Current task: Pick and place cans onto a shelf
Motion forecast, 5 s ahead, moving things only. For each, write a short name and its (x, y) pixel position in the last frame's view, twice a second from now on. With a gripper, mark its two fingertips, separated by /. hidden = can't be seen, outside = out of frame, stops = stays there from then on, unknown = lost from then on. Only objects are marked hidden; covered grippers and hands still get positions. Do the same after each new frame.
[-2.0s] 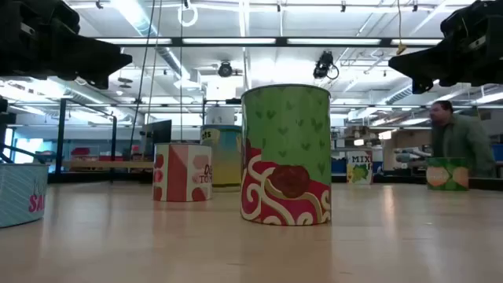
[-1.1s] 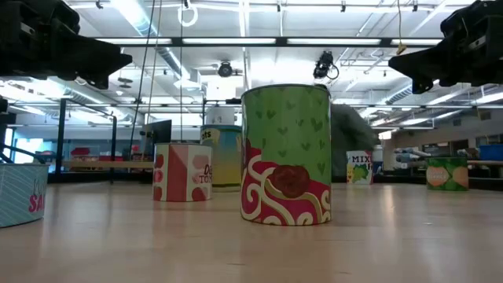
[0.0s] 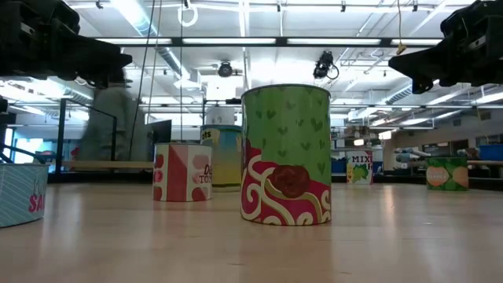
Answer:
red and white tomato can: (182, 172) (182, 172) (182, 172) (182, 172) (182, 172) (182, 172) (182, 172) (182, 172) (178, 154) (167, 106) (165, 105)
robot's left gripper: (131, 61)/(120, 52) (131, 61)/(120, 52) (130, 24)/(120, 8) (147, 69)/(142, 58) (152, 50)/(136, 31) (180, 65)/(162, 27) (192, 134)/(181, 116) (194, 173)/(180, 171) (201, 173)/(192, 172) (175, 103)/(166, 93) (160, 112)/(174, 111)

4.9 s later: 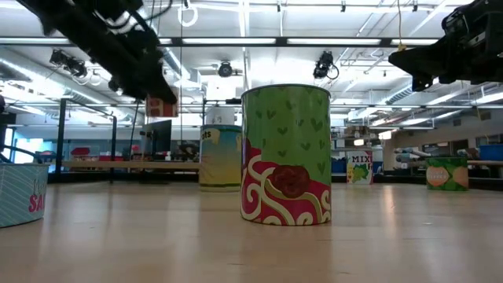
red and white tomato can: (162, 101) (178, 120) (205, 134) hidden hidden hidden hidden hidden hidden hidden hidden
robot's left gripper: (163, 106)/(176, 103) (173, 124)/(190, 122) (204, 134)/(218, 132) (218, 152)/(232, 151) (221, 147)/(237, 146) (224, 145)/(240, 144) (224, 149)/(240, 148) (220, 136)/(236, 134) (210, 145)/(227, 145) (199, 140)/(213, 142) (203, 131)/(213, 131)
robot's right gripper: (389, 59)/(387, 60) (389, 59)/(387, 60) (392, 36)/(390, 38) (388, 23)/(386, 27) (377, 31)/(371, 41) (354, 31)/(350, 42) (345, 43)/(343, 53) (344, 43)/(342, 53) (343, 46)/(342, 57) stops

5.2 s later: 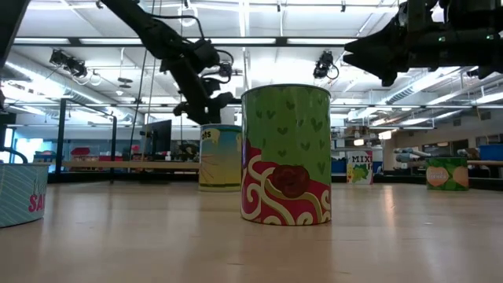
robot's left gripper: (213, 131)/(221, 130) (221, 144)/(225, 143) (210, 141)/(214, 141) (211, 140)/(214, 140) (214, 139)/(218, 139) (216, 147)/(219, 148) (228, 144)/(230, 144) (229, 138)/(231, 138) (220, 96)/(221, 95) (213, 35)/(213, 32) (193, 43)/(192, 40)
robot's right gripper: (343, 49)/(342, 59) (342, 51)/(342, 60) (342, 53)/(342, 62) (342, 54)/(342, 63) (342, 55)/(342, 64) (342, 54)/(342, 63) (342, 54)/(342, 63) (342, 54)/(342, 63) (339, 65)/(340, 71) (348, 82)/(348, 84) (398, 146)/(413, 142)

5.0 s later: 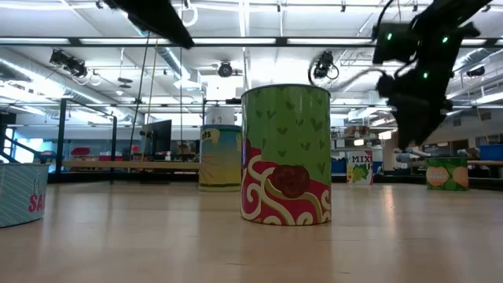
green sliced peaches can: (447, 174) (448, 174) (420, 159) (372, 135) hidden (229, 172) (228, 172) (228, 172) (228, 172) (228, 172) (233, 172)
robot's left gripper: (192, 48)/(191, 45) (191, 66)/(186, 60) (194, 62)/(189, 56) (159, 54)/(150, 48) (114, 60)/(95, 55) (71, 79)/(49, 76) (143, 72)/(135, 63) (204, 97)/(206, 84) (241, 130)/(248, 122) (233, 146)/(237, 145) (234, 163)/(237, 164)
robot's right gripper: (402, 149)/(418, 144) (431, 171)/(456, 165) (437, 173)/(457, 170) (333, 117)/(343, 121) (257, 143)/(259, 144) (212, 151)/(223, 155) (267, 83)/(267, 92) (308, 68)/(311, 83) (330, 70)/(328, 85) (342, 64)/(336, 82) (342, 65)/(336, 82)

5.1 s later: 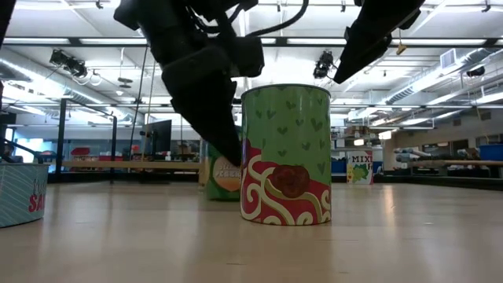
green sliced peaches can: (233, 172) (228, 152) (223, 132) (219, 120) hidden hidden hidden hidden hidden hidden hidden
robot's left gripper: (235, 163)/(238, 163) (225, 49)/(219, 29) (215, 91)/(215, 90) (226, 131)/(225, 129) (229, 142)/(228, 144) (225, 142)/(226, 145) (228, 143)/(228, 146) (228, 141)/(228, 146) (233, 135)/(233, 141) (210, 101)/(209, 92) (219, 94)/(205, 72)
robot's right gripper: (343, 65)/(336, 82) (348, 51)/(335, 71) (328, 39)/(318, 61) (308, 52)/(303, 70) (304, 55)/(301, 73) (305, 54)/(301, 73) (305, 53)/(301, 73) (305, 53)/(302, 73) (305, 54)/(301, 73) (301, 57)/(293, 75) (308, 82)/(296, 100)

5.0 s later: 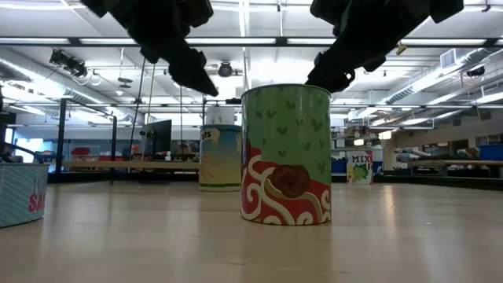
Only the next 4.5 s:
yellow and blue can: (222, 158) (222, 158) (222, 158) (226, 158) (230, 158) (211, 128) (191, 98) (178, 109) (188, 134) (196, 144)
robot's left gripper: (219, 94)/(205, 72) (230, 60)/(234, 39) (213, 113)/(221, 107) (217, 131)/(226, 127) (225, 140)/(237, 136) (234, 135)/(246, 131) (199, 82)/(213, 76) (162, 99)/(186, 95) (185, 117)/(207, 116) (192, 132)/(213, 132)
robot's right gripper: (308, 82)/(296, 100) (302, 82)/(295, 100) (296, 77)/(291, 96) (295, 74)/(290, 94) (294, 74)/(290, 94) (295, 74)/(290, 95) (297, 72)/(293, 96) (283, 57)/(282, 85) (293, 63)/(294, 81) (324, 74)/(320, 89)

